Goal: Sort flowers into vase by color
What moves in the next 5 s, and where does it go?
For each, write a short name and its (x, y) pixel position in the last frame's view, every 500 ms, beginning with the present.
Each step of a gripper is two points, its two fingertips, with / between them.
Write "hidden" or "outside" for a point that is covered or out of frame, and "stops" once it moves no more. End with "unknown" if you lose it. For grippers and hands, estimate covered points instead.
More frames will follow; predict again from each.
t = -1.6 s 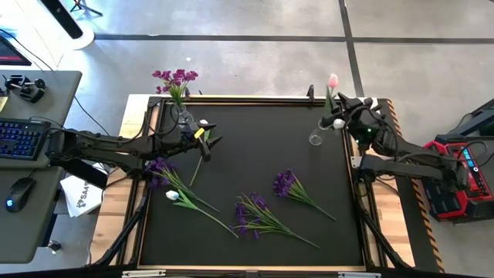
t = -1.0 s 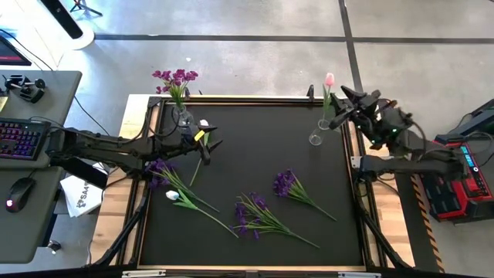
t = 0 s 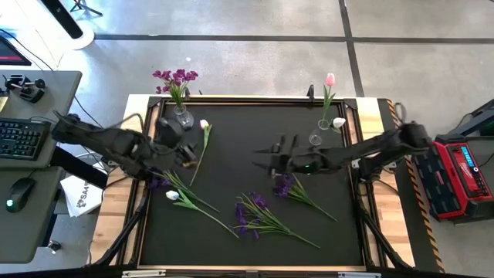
purple flower bunch: (176, 182) (176, 182) (176, 182) (176, 182) (176, 182) (181, 178) (195, 167) (195, 163) (192, 160) stops
pink tulip: (202, 149) (202, 149) (202, 149) (202, 149) (202, 149) (204, 146) (210, 137) (211, 134) stops
left gripper: (194, 146)/(198, 161) (200, 150)/(200, 164) (205, 154)/(203, 167) (204, 164)/(199, 176) (195, 181)/(188, 193) (199, 182)/(192, 191) (207, 172)/(204, 177) (207, 170)/(205, 173) (206, 169)/(203, 173) (205, 167)/(202, 173) (207, 163)/(199, 174)
right gripper: (252, 151)/(252, 163) (249, 152)/(247, 163) (246, 152)/(243, 162) (244, 152)/(241, 162) stops

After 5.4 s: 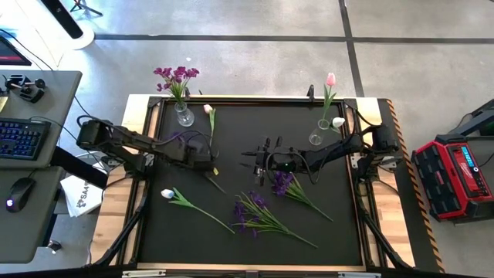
purple flower bunch: (191, 159) (190, 159) (190, 159) (190, 159) (189, 160) (199, 167) (202, 165) (203, 164) (196, 143) (188, 117) (180, 92)
white tulip: (193, 207) (193, 207) (193, 207) (193, 207) (193, 207) (180, 221) (177, 224) stops
left gripper: (205, 162)/(196, 173) (205, 162)/(194, 173) (209, 168)/(199, 179) (208, 168)/(198, 178) (202, 168)/(195, 174) (199, 171)/(196, 174) (200, 169)/(197, 171) (201, 168)/(198, 170) (198, 156)/(195, 159) (195, 143)/(192, 145) (191, 129)/(189, 132)

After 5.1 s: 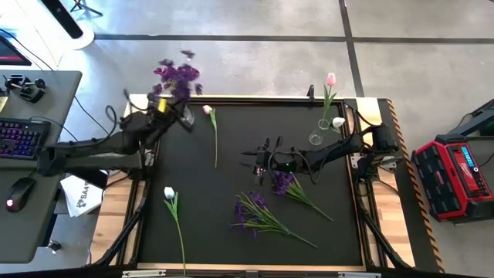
purple flower bunch: (178, 86) (172, 88) (166, 90) (168, 93) (168, 93) (176, 90) (177, 89) (170, 88) (172, 89) (174, 93) (178, 98)
left gripper: (191, 126)/(188, 129) (189, 124)/(186, 126) (187, 121)/(184, 124) (186, 121)/(183, 123) (183, 120)/(181, 123) (184, 121)/(182, 123) (182, 119)/(179, 121) (181, 118)/(176, 121) (178, 113)/(167, 121) (176, 109)/(165, 120) (179, 113)/(176, 123)

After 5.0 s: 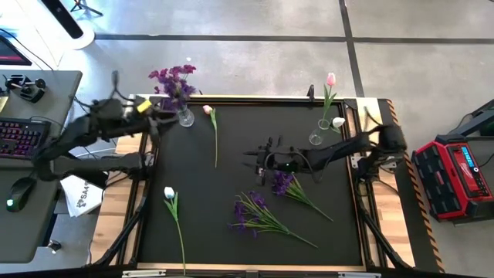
pink tulip: (213, 133) (213, 133) (213, 133) (213, 133) (213, 133) (213, 133) (213, 133) (213, 133) (237, 137) (258, 148) (262, 161)
left gripper: (179, 113)/(177, 124) (210, 150)/(208, 161) (221, 163)/(213, 174) (218, 165)/(210, 176) (210, 166)/(211, 175) (204, 159)/(209, 166) (208, 151)/(219, 157) (212, 153)/(219, 156) (218, 154)/(220, 157) (232, 162)/(232, 164) (234, 171)/(234, 174)
right gripper: (242, 153)/(241, 163) (274, 169)/(274, 179) (302, 195)/(300, 205) (304, 199)/(301, 209) (290, 189)/(287, 200) (268, 159)/(265, 175) (261, 156)/(258, 171) (260, 157)/(256, 171) (261, 158)/(257, 173) (254, 163)/(253, 177) (258, 172)/(259, 186)

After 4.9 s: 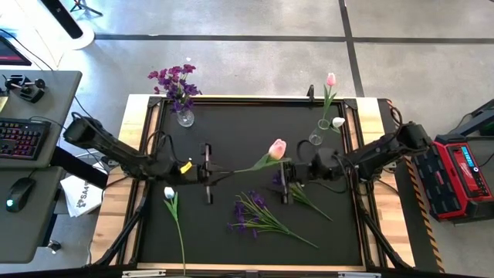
pink tulip: (261, 161) (264, 161) (266, 161) (298, 143) (332, 112) (343, 98) (343, 95) (341, 99) (330, 105) (323, 109) (320, 110)
left gripper: (233, 171)/(233, 174) (238, 171)/(238, 174) (240, 165)/(239, 171) (239, 158)/(241, 167) (239, 156)/(241, 166) (239, 156)/(241, 166) (239, 156)/(241, 166) (239, 156)/(241, 166) (239, 156)/(241, 166) (236, 156)/(238, 166) (218, 150)/(220, 163)
right gripper: (261, 176)/(262, 189) (249, 162)/(250, 177) (250, 166)/(250, 169) (290, 159)/(291, 162) (316, 138)/(318, 140) (322, 127)/(325, 130) (322, 124)/(325, 126) (323, 126)/(325, 129) (320, 125)/(326, 131) (321, 114)/(328, 126) (305, 118)/(303, 131)

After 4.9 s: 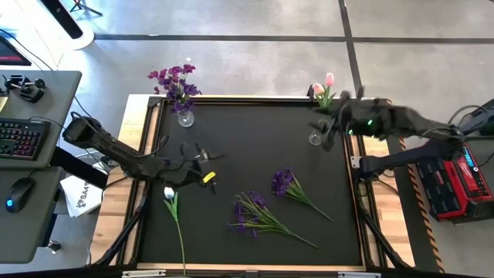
purple flower bunch: (297, 193) (297, 193) (297, 193) (297, 193) (294, 191) (277, 179) (260, 168) (254, 165) (251, 165) stops
left gripper: (225, 155)/(227, 168) (191, 130)/(194, 146) (188, 152)/(193, 165) (195, 186)/(192, 202) (217, 180)/(215, 194) (218, 182)/(215, 196) (220, 185)/(216, 197) (229, 179)/(226, 192) (241, 170)/(238, 186) (249, 166)/(246, 181) (251, 169)/(249, 178)
right gripper: (311, 109)/(309, 124) (281, 155)/(279, 159) (283, 175)/(284, 184) (307, 194)/(303, 205) (307, 198)/(303, 204) (289, 186)/(288, 190) (272, 174)/(272, 177) (263, 172)/(263, 175) (256, 173)/(256, 176) (251, 173)/(252, 177) (250, 173)/(251, 177)

